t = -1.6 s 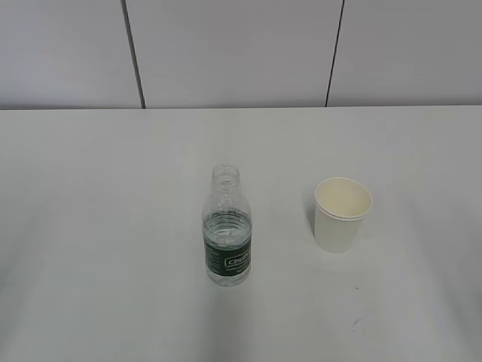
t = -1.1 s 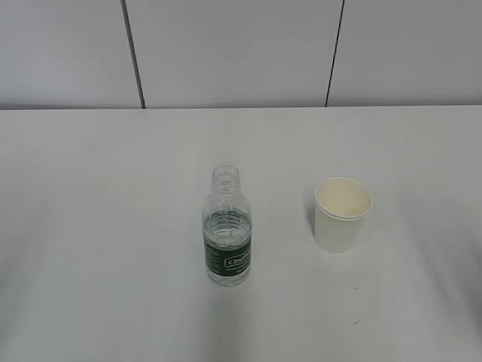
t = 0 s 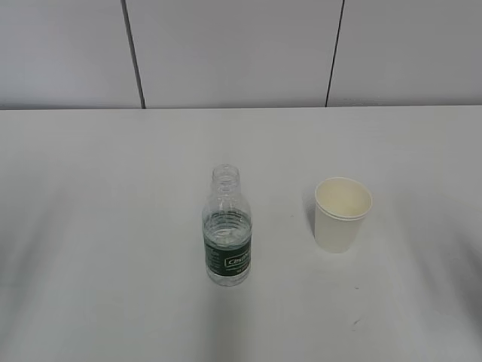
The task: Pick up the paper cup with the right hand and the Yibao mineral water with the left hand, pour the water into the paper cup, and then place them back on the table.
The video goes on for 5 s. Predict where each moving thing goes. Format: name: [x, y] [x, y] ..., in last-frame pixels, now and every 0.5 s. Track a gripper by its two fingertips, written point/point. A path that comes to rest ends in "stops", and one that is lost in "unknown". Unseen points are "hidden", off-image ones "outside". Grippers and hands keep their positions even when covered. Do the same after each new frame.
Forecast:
robot's left gripper: outside outside outside/[21, 163] [57, 187]/[86, 207] [95, 235]/[116, 255] [99, 239]/[119, 260] [134, 226]/[154, 252] [159, 219]/[179, 245] [158, 217]/[178, 243] stops
robot's right gripper: outside [469, 191]/outside [425, 202]/[470, 189] [414, 240]/[456, 224] [387, 288]/[422, 267] [377, 281]/[410, 257] [360, 255]/[396, 232] [343, 261]/[375, 238] [330, 245]/[360, 223] [320, 238]/[348, 217] [321, 237]/[344, 218]

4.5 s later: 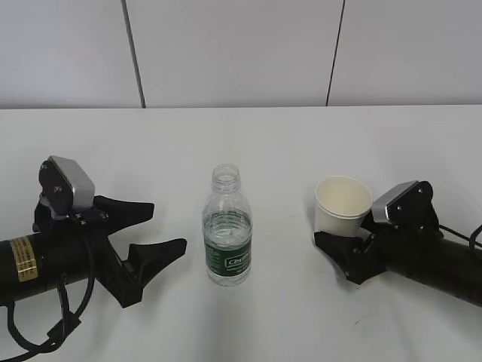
clear water bottle with green label: [227, 228] [227, 228] [227, 228] [227, 228] [230, 228] [234, 227] [236, 226] [236, 226] [236, 227] [225, 214] [212, 200]
white paper cup: [341, 213] [342, 212] [337, 203] [336, 204] [336, 204] [336, 204] [336, 204] [336, 204] [336, 204] [328, 214] [320, 225]
robot's left gripper: [157, 216]/[178, 241] [156, 216]/[177, 241] [167, 231]/[184, 260] [177, 224]/[193, 255] [216, 239]/[231, 274] [228, 220]/[245, 250] [243, 220]/[261, 251] [243, 218]/[261, 249] [243, 221]/[258, 247] [244, 223]/[256, 242] [233, 208]/[244, 232]
robot's right gripper: [320, 238]/[348, 217] [321, 236]/[344, 218] [316, 229]/[337, 208] [315, 230]/[336, 209] [315, 230]/[336, 209] [315, 230]/[336, 209] [315, 230]/[336, 209] [315, 230]/[336, 209] [315, 230]/[336, 209] [314, 232]/[335, 210] [303, 252]/[318, 223]

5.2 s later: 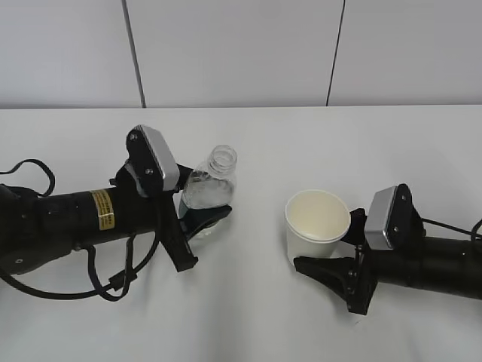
clear water bottle with green label: [206, 193] [204, 179] [200, 163] [203, 157] [202, 155] [202, 155] [202, 155] [202, 155] [199, 152] stops
white paper cup: [316, 230] [305, 230] [272, 241] [258, 243] [246, 246] [243, 238] [245, 239] [246, 239] [246, 240] [246, 246] [244, 250]
robot's left gripper: [215, 184]/[227, 207] [211, 163]/[222, 188] [210, 146]/[221, 173] [212, 140]/[221, 168] [210, 137]/[217, 165] [209, 136]/[215, 163] [209, 136]/[214, 163] [210, 136]/[213, 162] [205, 132]/[208, 157] stops
robot's right gripper: [300, 261]/[313, 230] [284, 265]/[295, 233] [256, 277]/[266, 241] [245, 276]/[255, 240] [231, 280]/[240, 243] [230, 270]/[240, 235] [232, 271]/[243, 237] [234, 271]/[246, 237] [234, 273]/[245, 238] [235, 281]/[246, 247] [235, 281]/[246, 247]

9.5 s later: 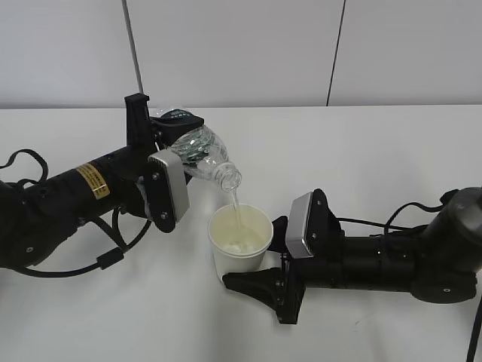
clear water bottle with green label: [195, 148] [189, 152] [184, 156] [177, 156] [189, 186] [208, 209] [225, 227] [239, 231] [250, 235] [248, 230] [246, 226]
white paper cup: [240, 245] [240, 246] [241, 247] [248, 235] [301, 200] [321, 193] [323, 195] [319, 198] [317, 200] [325, 199] [331, 198]
robot's left gripper: [201, 127]/[205, 152] [206, 130]/[217, 156] [188, 148]/[205, 168] [181, 153]/[200, 168] [196, 180]/[212, 199] [211, 199]/[224, 220] [243, 221]/[255, 244] [263, 230]/[276, 254] [258, 230]/[271, 251] [254, 223]/[268, 242] [252, 221]/[268, 241]
robot's right gripper: [228, 277]/[239, 241] [228, 277]/[239, 241] [228, 279]/[239, 243] [235, 264]/[249, 231] [283, 225]/[306, 202] [307, 212]/[334, 195] [306, 218]/[332, 199] [299, 221]/[324, 201] [303, 220]/[329, 202] [309, 218]/[337, 203] [308, 221]/[339, 205]

